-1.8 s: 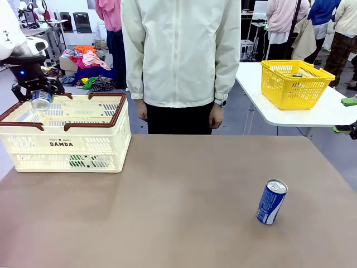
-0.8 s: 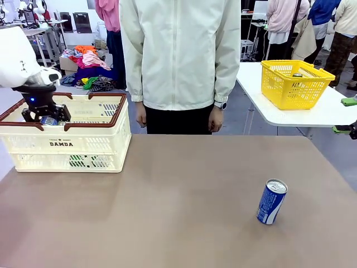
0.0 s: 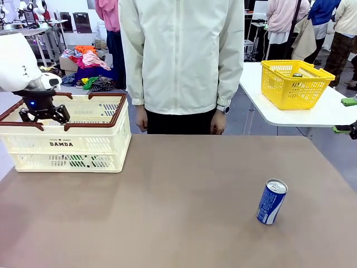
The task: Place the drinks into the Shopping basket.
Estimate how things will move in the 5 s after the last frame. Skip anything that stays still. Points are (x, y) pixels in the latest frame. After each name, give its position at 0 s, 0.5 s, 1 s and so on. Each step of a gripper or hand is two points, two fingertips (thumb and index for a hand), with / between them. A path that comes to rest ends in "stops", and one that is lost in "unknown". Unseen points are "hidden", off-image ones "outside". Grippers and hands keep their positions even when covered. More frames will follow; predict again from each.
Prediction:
hand on the left: (146, 128)/(144, 131) (147, 127)/(145, 130) (149, 126)/(147, 129) (151, 126)/(149, 129) (151, 126)/(150, 129) (152, 125)/(151, 128) (151, 127)/(151, 131) (153, 130)/(151, 133) stops
robot's left gripper: (63, 130)/(41, 132) (69, 109)/(47, 115) (51, 67)/(46, 94) outside outside outside stops
robot's right gripper: (334, 129)/(342, 103) (334, 129)/(342, 103) (334, 129)/(342, 103) (334, 129)/(342, 103) (334, 129)/(342, 103) (334, 129)/(342, 103) (334, 129)/(342, 103) (316, 144)/(304, 126) (298, 158)/(276, 162) (301, 157)/(278, 160) (299, 179)/(267, 182)

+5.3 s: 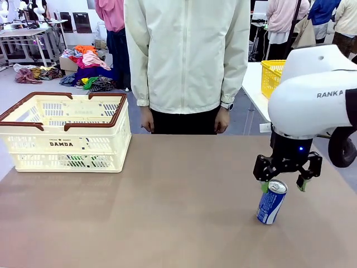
blue and white can: (272, 202) (272, 202) (272, 202) (272, 202) (245, 159) (166, 178) (151, 193) (152, 194) (149, 198) stops
hand on the left: (153, 130)/(151, 132) (153, 129)/(151, 132) (152, 129)/(150, 131) (152, 128)/(150, 130) (151, 123)/(148, 126) (150, 123)/(147, 126) (149, 123)/(147, 126) outside outside outside outside
hand on the right: (215, 131)/(218, 133) (215, 130)/(217, 133) (214, 130)/(217, 132) (214, 129)/(216, 131) (213, 124)/(215, 127) (211, 123)/(213, 126) (210, 125)/(212, 128) (210, 125)/(212, 128) (210, 126)/(212, 128) (211, 124)/(213, 127) (215, 119)/(216, 122)
robot's right gripper: (300, 190)/(266, 191) (290, 197)/(258, 197) (281, 200)/(261, 200) (281, 200)/(262, 200) (260, 159)/(243, 160) (178, 171)/(159, 172) (160, 188)/(142, 191) (161, 190)/(142, 194) (162, 189)/(139, 194) (165, 183)/(134, 187) (203, 157)/(175, 143)

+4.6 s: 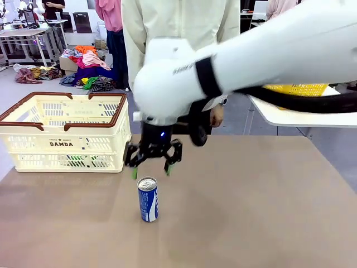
green and white can: hidden (296, 87) (296, 87) (296, 87) (296, 87) (293, 69) (274, 71) (212, 135) (204, 177) (202, 186) (202, 186)
hand on the left: outside (170, 127)/(167, 133) (172, 127)/(169, 133) (177, 127)/(174, 133) (181, 127)/(178, 133) (176, 128)/(173, 133) (162, 127)/(160, 132) (145, 120)/(143, 124) (145, 116)/(143, 119) (150, 119)/(148, 123) (155, 123)/(153, 126)
hand on the right: (211, 124)/(213, 127) (216, 118)/(217, 121) (232, 108)/(235, 109) (257, 94)/(261, 95) (282, 81)/(288, 80) (286, 67)/(294, 65) (266, 67)/(282, 65) (205, 125)/(220, 134) (195, 166)/(212, 177) (212, 140)/(220, 146) (222, 125)/(225, 128)
robot's left gripper: outside outside outside outside outside outside outside/(0, 115) (85, 91)/(69, 121) (76, 116)/(58, 139) outside (11, 127)/outside
robot's right gripper: (165, 177)/(134, 180) (221, 158)/(198, 137) (240, 164)/(220, 138) (246, 156)/(229, 128) (348, 134)/outside (356, 146)/outside stops

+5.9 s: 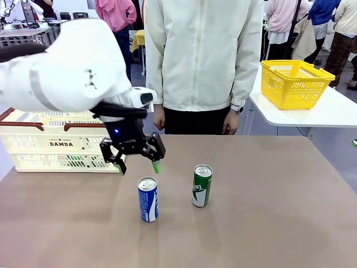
blue and white can: (148, 199) (148, 199) (148, 199) (148, 199) (148, 199) (144, 186) (111, 114) (102, 98) (93, 89) (93, 95) (98, 116)
hand on the left: (163, 126)/(161, 130) (158, 118)/(157, 122) outside outside outside (152, 121)/(150, 124) (150, 124)/(148, 128) stops
hand on the right: (223, 132)/(226, 134) (219, 129)/(221, 132) (212, 129)/(214, 133) (210, 130)/(213, 133) (210, 132)/(213, 134) (213, 130)/(216, 133) (213, 131)/(216, 134) stops
robot's left gripper: (157, 171)/(126, 172) (162, 189)/(131, 187) (166, 204)/(136, 200) (163, 201)/(137, 196) (159, 200)/(142, 196) (157, 194)/(139, 192) (128, 112)/(109, 116) (108, 89)/(89, 94) (105, 86)/(86, 92) (99, 87)/(83, 91) (107, 116)/(92, 117)

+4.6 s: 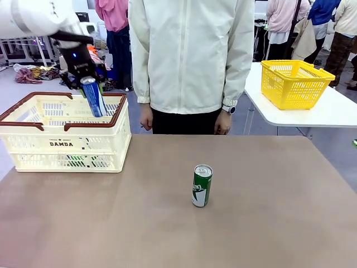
blue and white can: (94, 97) (99, 121) (101, 129) (102, 139) stops
hand on the right: (215, 133)/(218, 135) (214, 133)/(216, 135) (213, 133)/(216, 135) (213, 133)/(216, 135) (214, 133)/(216, 135) (213, 133)/(216, 135) (213, 133)/(216, 135) (213, 133)/(216, 135) (213, 132)/(216, 134) (213, 130)/(215, 133) (209, 127)/(212, 129)
robot's left gripper: (102, 93)/(86, 97) (107, 119)/(93, 119) (109, 122)/(93, 122) (110, 119)/(86, 120) (99, 85)/(73, 90) (62, 43)/(50, 69) (35, 88)/(43, 120) (36, 90)/(43, 122) (36, 90)/(43, 122) (37, 90)/(44, 122) (124, 104)/(103, 130)

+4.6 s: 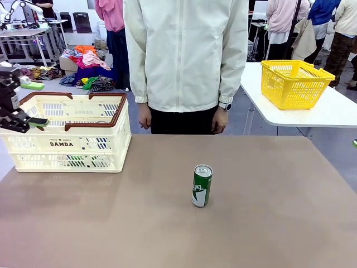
green and white can: (202, 186) (202, 186) (202, 186) (202, 186) (202, 186) (202, 186) (202, 184) (201, 174) (199, 163) (182, 150) (102, 122)
hand on the left: (150, 125)/(147, 129) (147, 122)/(145, 125) (146, 121)/(143, 125) (148, 119)/(146, 123) (150, 118)/(148, 121) outside outside outside outside (153, 123)/(151, 127) (152, 124)/(150, 128)
hand on the right: (213, 130)/(215, 133) (208, 126)/(211, 128) (207, 121)/(210, 125) outside outside (218, 119)/(220, 123) outside outside outside (215, 122)/(217, 125) (214, 126)/(216, 128)
robot's left gripper: (44, 91)/(48, 122) (145, 110)/(120, 133) (214, 156)/(179, 160) (224, 167)/(192, 166) (222, 170)/(192, 168) (217, 185)/(188, 182) (216, 185)/(188, 180) (214, 183)/(194, 179) (213, 183)/(195, 179) (202, 133)/(183, 133) (89, 63)/(72, 67)

